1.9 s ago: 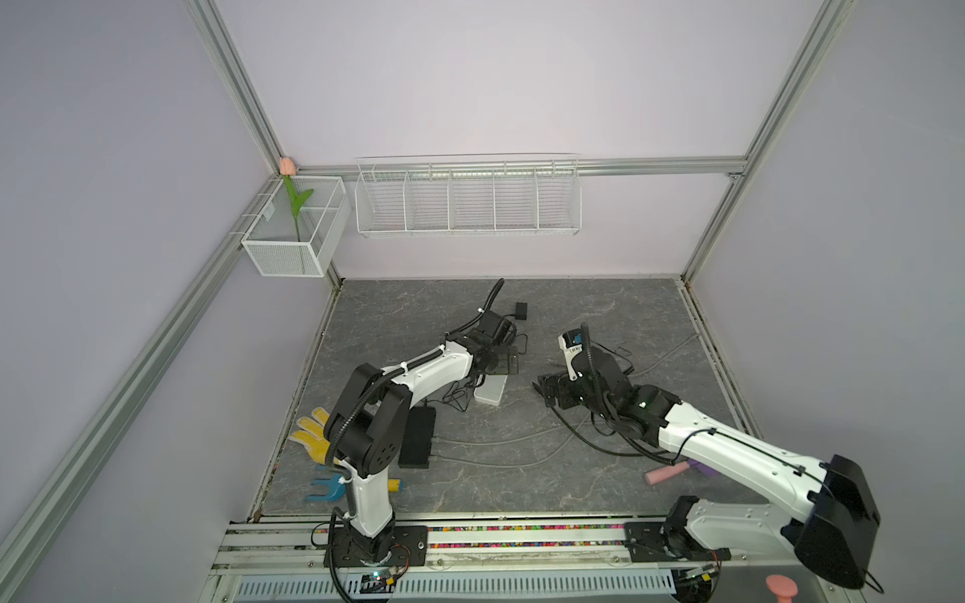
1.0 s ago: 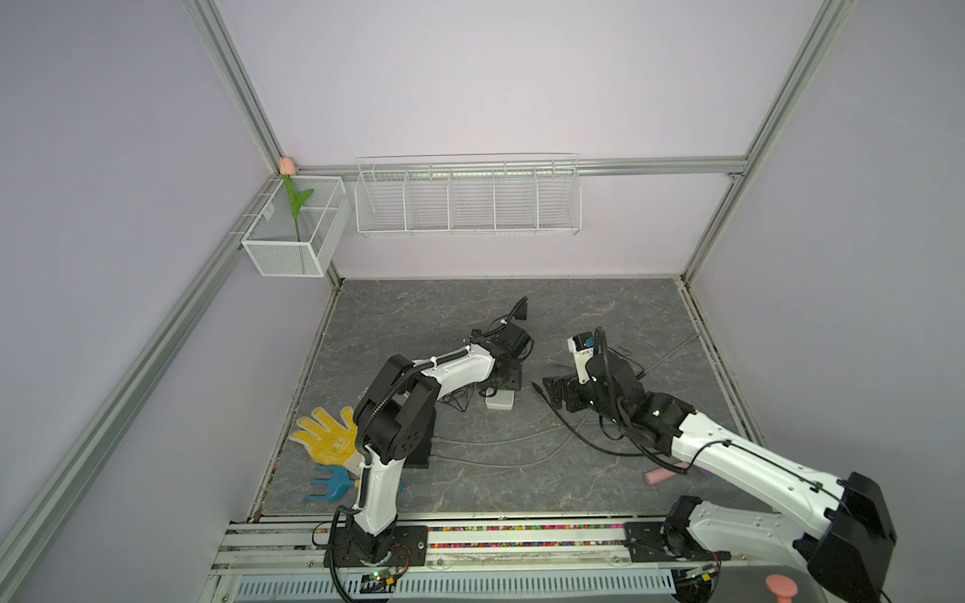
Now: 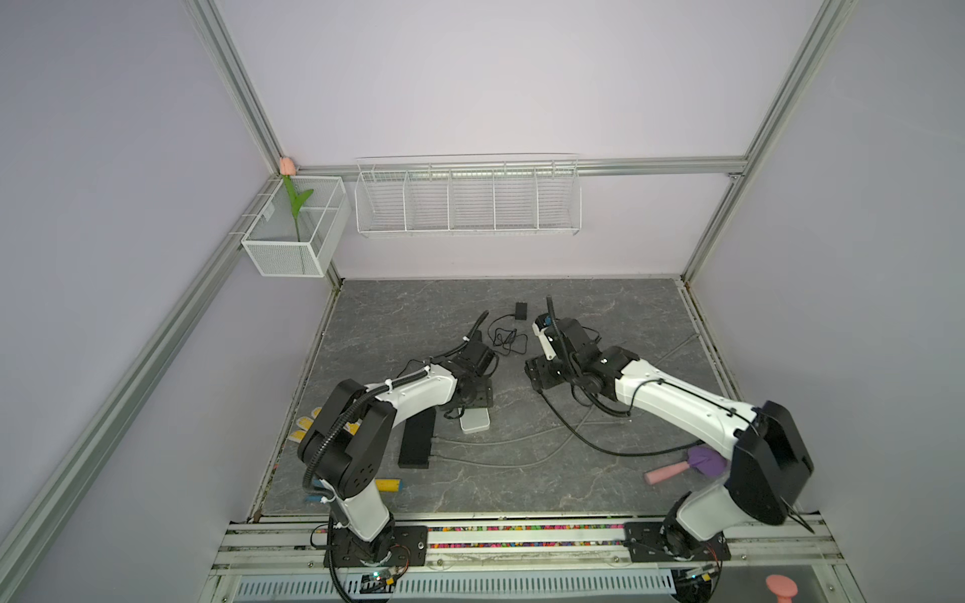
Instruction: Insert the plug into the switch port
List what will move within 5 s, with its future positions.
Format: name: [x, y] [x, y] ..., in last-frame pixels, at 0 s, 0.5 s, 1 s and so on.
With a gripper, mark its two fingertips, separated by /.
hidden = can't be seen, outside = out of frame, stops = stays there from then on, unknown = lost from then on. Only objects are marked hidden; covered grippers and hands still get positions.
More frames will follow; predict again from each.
robot's left gripper: [455, 400]/[486, 399] [448, 394]/[482, 389] [422, 408]/[455, 396] [414, 416]/[446, 404] [416, 417]/[447, 405] [418, 419]/[448, 407] [418, 419]/[448, 407] [419, 419]/[449, 408] [420, 420]/[450, 409] [424, 424]/[453, 413] [436, 428]/[467, 419]
robot's right gripper: [527, 370]/[555, 359] [493, 366]/[512, 356] [473, 374]/[488, 365] [475, 376]/[483, 371] [497, 381]/[499, 380] [516, 395]/[523, 390] [507, 389]/[516, 383] [492, 377]/[503, 370] [496, 380]/[504, 374] [499, 379]/[501, 378] [506, 375]/[507, 375]

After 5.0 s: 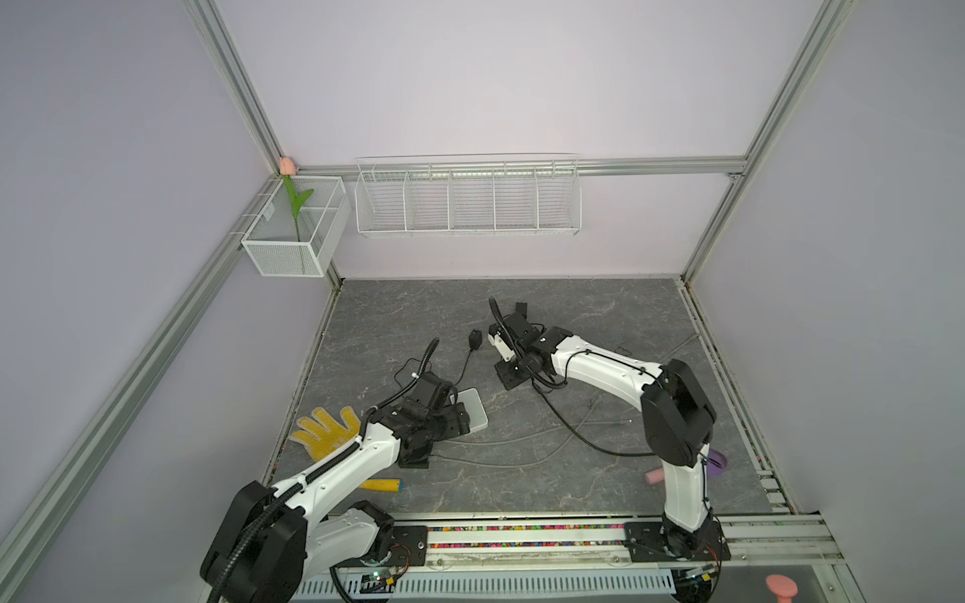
small white network switch: [469, 410] [472, 413] [473, 413] [479, 415] [480, 409] [477, 395] [482, 415] [492, 424] stops
black power cable plug: hidden hidden hidden hidden hidden [534, 363] [519, 377] [507, 390] [502, 395] stops
robot's left gripper: [436, 428]/[467, 419] [455, 414]/[488, 407] [458, 407]/[490, 403] [468, 405]/[494, 405] [467, 392]/[494, 392] [467, 384]/[492, 395] [479, 396]/[499, 420] [490, 404]/[507, 433] stops
robot's right gripper: [506, 375]/[507, 375] [514, 380]/[515, 379] [517, 376]/[518, 375] [529, 373]/[530, 372] [547, 364]/[548, 363] [535, 364]/[536, 363] [517, 372]/[518, 371] [504, 385]/[504, 383] [500, 388]/[500, 387] stops

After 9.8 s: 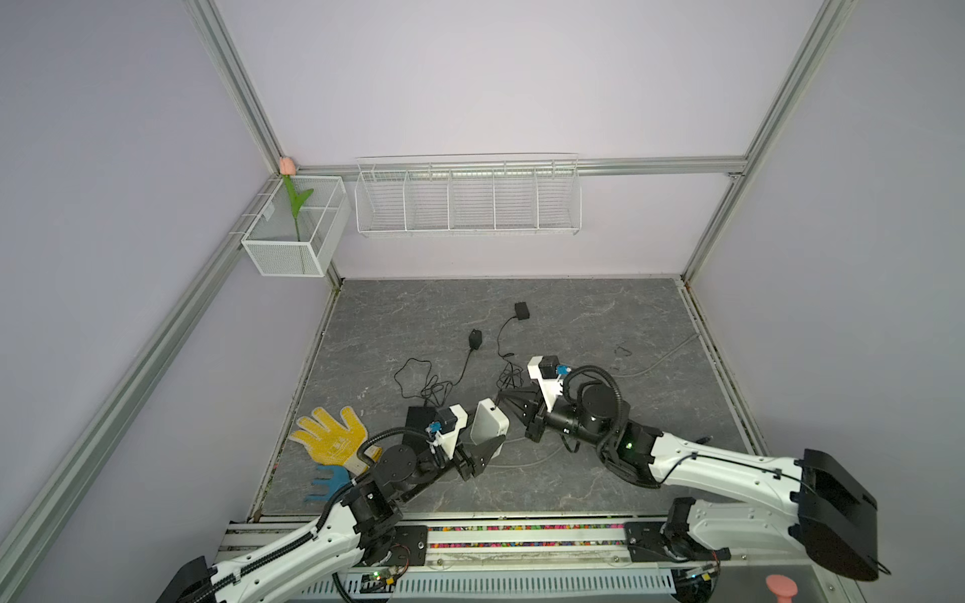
small white network switch: [487, 427] [469, 423] [451, 418] [444, 414] [442, 412] [445, 415] [459, 425] [482, 433] [497, 432] [508, 428] [514, 427]
robot's left gripper: [482, 410]/[501, 433] [452, 403]/[476, 419] [437, 405]/[462, 417] [435, 402]/[461, 414] [433, 400]/[459, 412] [432, 401]/[458, 414] [451, 409]/[474, 426] [477, 416]/[494, 440] [490, 420]/[505, 447] [508, 412]/[521, 443] [512, 408]/[524, 441]
robot's right gripper: [498, 396]/[499, 395] [510, 395]/[511, 394] [507, 430]/[508, 429] [503, 435]/[510, 429] [501, 435]/[508, 428] [504, 430]/[505, 429] [515, 389]/[517, 388] [508, 388]/[509, 387] [508, 386]/[508, 385] [516, 385]/[516, 383] [516, 393]/[516, 391]

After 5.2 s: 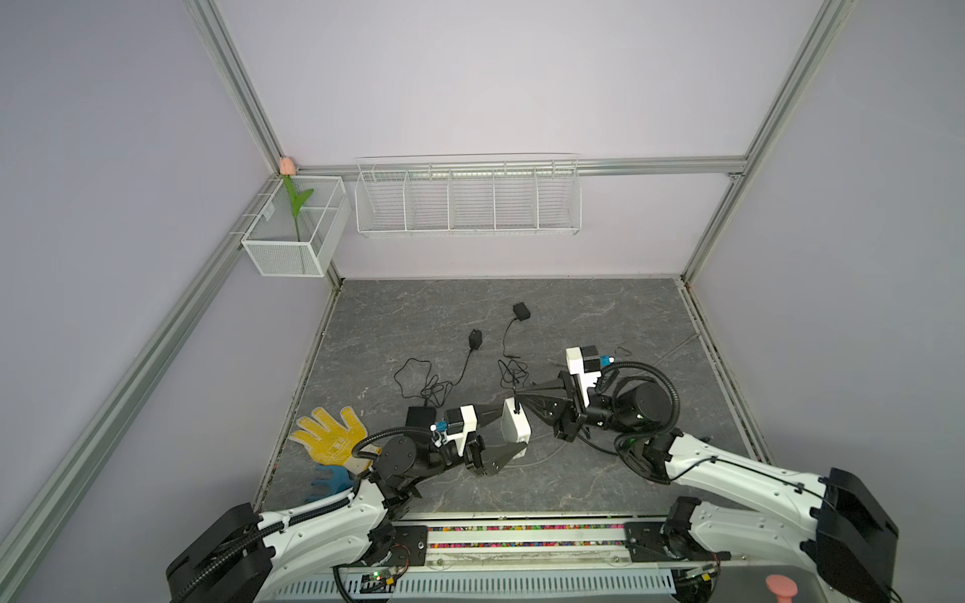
small white network switch: [514, 427] [513, 428] [512, 427] [511, 425] [509, 423] [508, 424] [506, 426] [504, 428] [502, 429] [498, 431] [495, 433]
black power cable plug: [516, 401] [511, 404] [510, 403] [510, 401] [508, 400] [508, 402] [506, 403] [505, 405] [504, 407] stops
robot's left gripper: [512, 408]/[524, 442] [511, 410]/[522, 444] [511, 410]/[522, 444] [509, 408]/[522, 440] [504, 404]/[517, 435] [504, 405]/[518, 436] [502, 407]/[516, 438] [499, 409]/[514, 439] [496, 411]/[512, 440] stops
robot's right gripper: [515, 395]/[515, 393] [511, 397]/[511, 395] [510, 395]/[510, 394] [510, 394]/[510, 392] [512, 395]/[512, 393] [510, 397]/[511, 396] [508, 397]/[509, 395] [505, 400]/[506, 398] [505, 402]/[505, 401] [501, 405]/[502, 403] [496, 406]/[497, 404]

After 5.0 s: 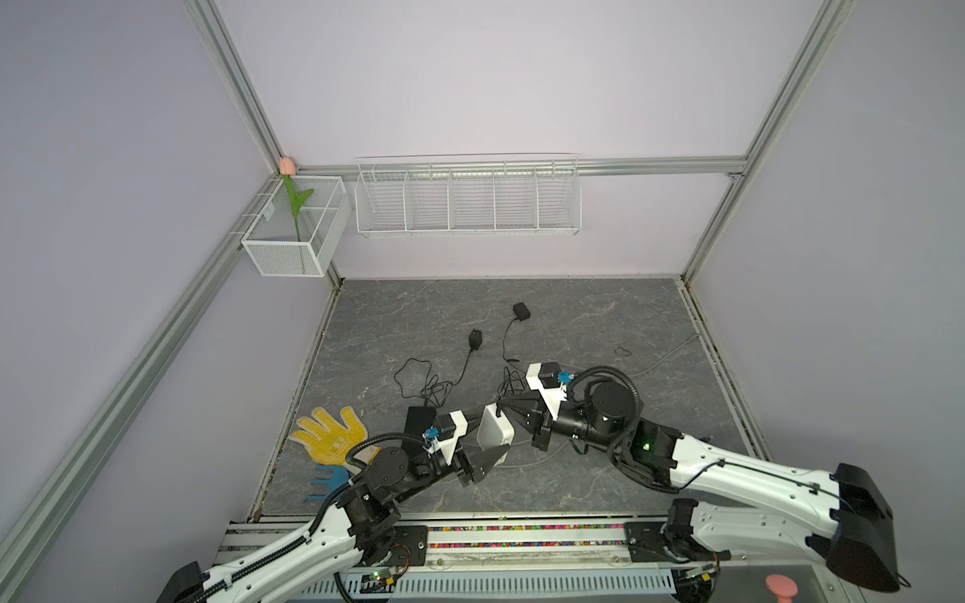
small white network switch: [495, 433] [492, 433] [489, 432] [488, 431] [487, 430] [484, 428] [480, 427] [478, 426] stops
black power cable plug: [498, 409] [495, 409] [493, 408] [493, 406] [492, 404] [489, 401] [486, 399] [483, 397] [482, 396] [479, 396] [473, 395]
robot's left gripper: [489, 413]/[506, 441] [486, 414]/[504, 441] [484, 416]/[503, 441] [483, 412]/[502, 437] [482, 411]/[501, 437] [482, 410]/[501, 438] [478, 406]/[498, 433] [476, 405]/[496, 431] stops

